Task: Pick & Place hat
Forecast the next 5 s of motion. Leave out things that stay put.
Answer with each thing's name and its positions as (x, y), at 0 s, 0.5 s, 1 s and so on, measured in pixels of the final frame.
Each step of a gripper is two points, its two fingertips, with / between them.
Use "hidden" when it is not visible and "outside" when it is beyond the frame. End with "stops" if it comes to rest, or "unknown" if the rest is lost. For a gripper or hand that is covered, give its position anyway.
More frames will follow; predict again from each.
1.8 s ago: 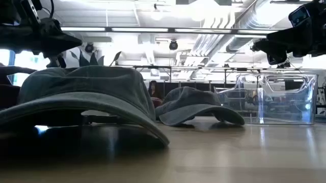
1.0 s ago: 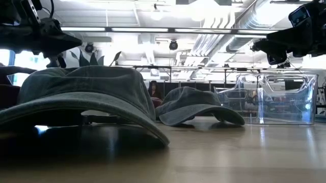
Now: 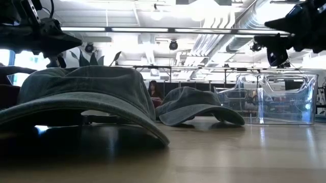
dark green baseball cap: (198, 106) (198, 106) (198, 106) (198, 106) (198, 106) (198, 106) (189, 92) (181, 78) (173, 65) (194, 98) (198, 106)
robot's right gripper: (264, 24)/(255, 37) outside outside/(260, 4) (222, 22)/(221, 23) (184, 52)/(183, 53) (186, 92)/(184, 96) (193, 93)/(187, 105) (185, 80)/(185, 80) (186, 59)/(186, 59) (214, 102)/(209, 102) (234, 102)/(206, 93)

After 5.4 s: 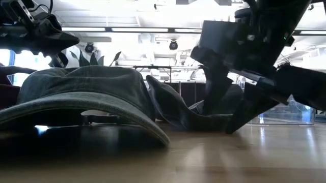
dark green baseball cap: (197, 106) (196, 82) (198, 53) (224, 35) (252, 61) (247, 71) (248, 79) (248, 82) stops
robot's right gripper: (223, 135)/(204, 119) (206, 102)/(205, 101) (210, 7)/(209, 8) outside (249, 38)/(249, 38) (251, 44)/(250, 44) (246, 59)/(246, 59) (241, 54)/(241, 48) (237, 58)/(238, 54) (221, 39)/(223, 37) (195, 39)/(195, 39)

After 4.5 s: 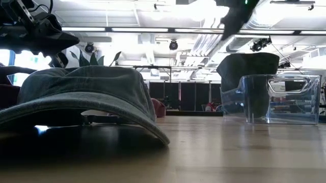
dark green baseball cap: (81, 104) (81, 104) (81, 104) (81, 104) (81, 104) (81, 104) (82, 104) (85, 105) (88, 106) (88, 109) (87, 110)
maroon baseball cap: (14, 96) (14, 96) (14, 96) (14, 96) (15, 96) (16, 94) (24, 87) (62, 58) (100, 29) (107, 25) (152, 42)
robot's left gripper: (76, 42)/(76, 42) (78, 39)/(78, 39) (95, 44)/(95, 44) (51, 50)/(48, 50) (40, 90)/(15, 95) (32, 111)/(19, 117) (64, 52)/(64, 52) outside outside outside (168, 25)/(167, 25)
robot's right gripper: (221, 39)/(223, 37) (195, 39)/(195, 39) (175, 55)/(175, 53) (176, 49)/(176, 47) (179, 48)/(178, 47) (179, 48)/(178, 47) (179, 49)/(178, 48) (186, 39)/(185, 39) (201, 2)/(198, 4) outside outside

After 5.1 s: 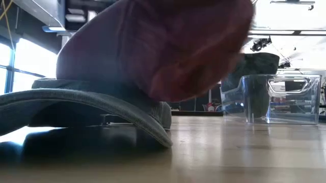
dark green baseball cap: (87, 110) (86, 109) (86, 109) (78, 109) (149, 113) (163, 114) (163, 112) (108, 104) (95, 104) (84, 104) (84, 104)
maroon baseball cap: (163, 46) (197, 80) (203, 87) (160, 53) (176, 18) hidden (313, 0) (257, 89) (247, 100) (239, 109) (239, 109)
robot's left gripper: (178, 47)/(172, 48) (169, 44)/(152, 45) (123, 29)/(105, 30) (120, 46)/(114, 52) outside (157, 35)/(154, 29) (163, 110)/(158, 105) (99, 84)/(98, 85) (85, 63)/(81, 66) (151, 29)/(146, 24) (184, 79)/(189, 77)
robot's right gripper: outside (294, 48)/(238, 53) (261, 150)/(213, 120) (216, 58)/(211, 58) outside outside outside (238, 15)/(238, 16) (204, 68)/(204, 69) (200, 47)/(195, 58) (228, 64)/(219, 64)

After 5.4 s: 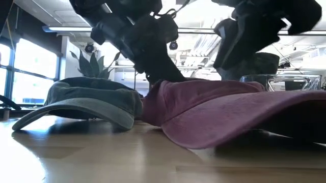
dark green baseball cap: (84, 104) (84, 104) (78, 104) (69, 104) stops
maroon baseball cap: (239, 112) (216, 112) (187, 107) (164, 99) (184, 107) (188, 106) (181, 42) (189, 84) (191, 108) (185, 107) (179, 106)
robot's left gripper: (185, 88)/(184, 84) (161, 80)/(159, 78) (145, 68)/(143, 67) (140, 65)/(138, 63) (129, 65)/(127, 65) (127, 29)/(128, 32) (123, 18)/(125, 23) (132, 28)/(128, 30) (140, 64)/(134, 65) (158, 115)/(148, 125) (135, 98)/(133, 99)
robot's right gripper: (221, 68)/(213, 67) (202, 88)/(192, 83) (180, 81)/(178, 81) (167, 52)/(162, 56) (169, 81)/(163, 80) (173, 77)/(172, 78) (185, 26)/(185, 26) (219, 91)/(208, 93) (201, 73)/(197, 77) (231, 68)/(222, 73) (208, 71)/(202, 74)

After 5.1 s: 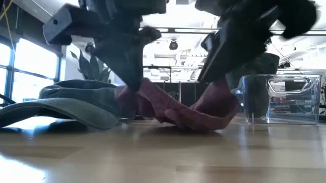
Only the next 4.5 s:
dark green baseball cap: (69, 104) (69, 104) (69, 104) (68, 104) (63, 105) stops
maroon baseball cap: (178, 106) (176, 108) (175, 110) (173, 112) (176, 114) (182, 113) (182, 113) (182, 113) (189, 97) (224, 15)
robot's left gripper: (139, 88)/(137, 89) (119, 87)/(118, 88) (127, 79)/(116, 83) (136, 95)/(127, 101) (110, 102)/(99, 108) (163, 92)/(162, 94) (158, 92)/(159, 96) (125, 72)/(125, 78) (127, 70)/(127, 76) (126, 46)/(125, 54)
robot's right gripper: (202, 84)/(197, 84) (219, 122)/(218, 122) (192, 82)/(192, 82) (176, 125)/(176, 125) (202, 132)/(202, 132) (206, 108)/(206, 108) (198, 88)/(194, 87) (181, 119)/(172, 107) (185, 120)/(184, 119) outside

